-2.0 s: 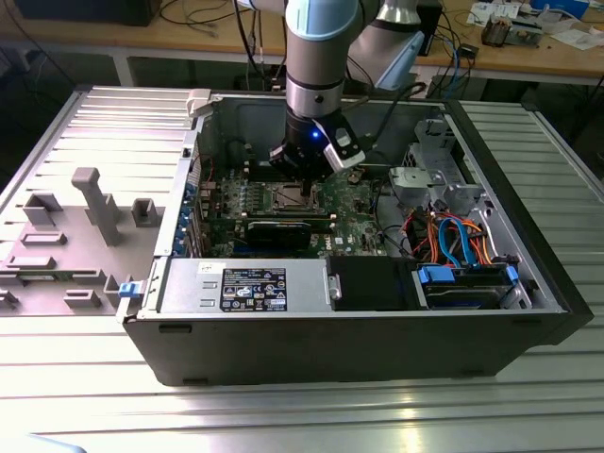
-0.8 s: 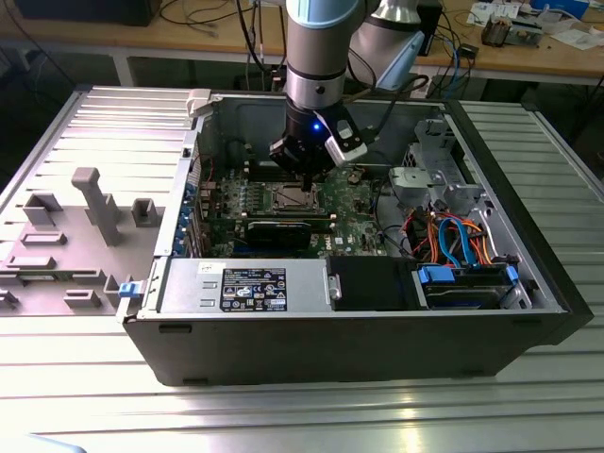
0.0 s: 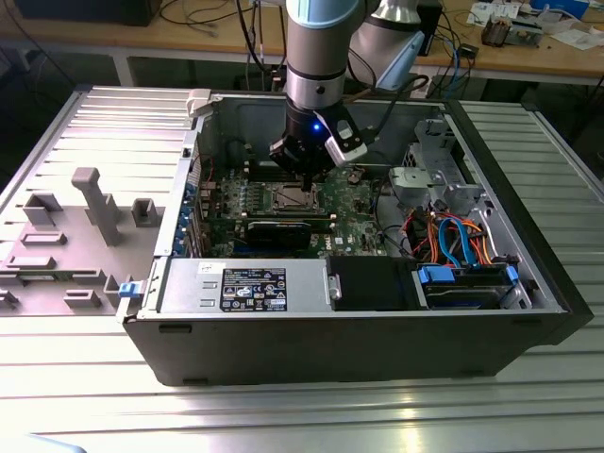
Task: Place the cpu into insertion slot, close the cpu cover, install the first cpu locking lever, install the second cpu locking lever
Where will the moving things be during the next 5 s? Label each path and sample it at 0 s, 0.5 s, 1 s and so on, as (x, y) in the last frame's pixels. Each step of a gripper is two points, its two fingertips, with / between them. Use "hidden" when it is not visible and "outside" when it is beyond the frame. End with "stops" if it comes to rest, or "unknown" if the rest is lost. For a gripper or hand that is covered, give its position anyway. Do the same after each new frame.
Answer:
gripper: (305, 199)/(305, 199) (305, 200)/(305, 200) (305, 202)/(305, 202) (306, 198)/(306, 198) (307, 206)/(306, 206) (305, 206)/(305, 206) (300, 209)/(299, 209) (294, 213)/(294, 213) stops

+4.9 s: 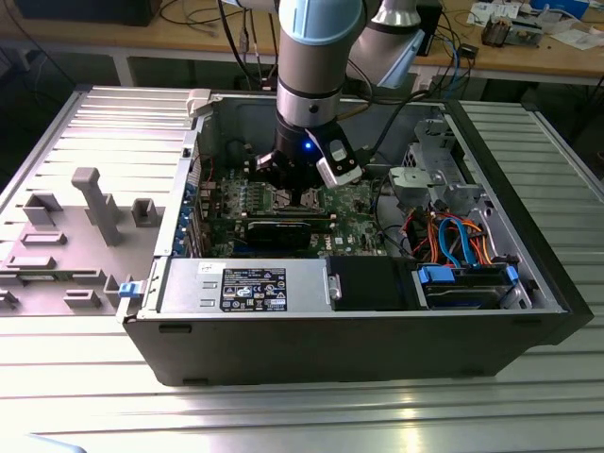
gripper: (294, 213)/(293, 213) (294, 213)/(293, 213) (293, 213)/(293, 213) (290, 215)/(290, 215) (285, 217)/(284, 217) (282, 220)/(282, 220) stops

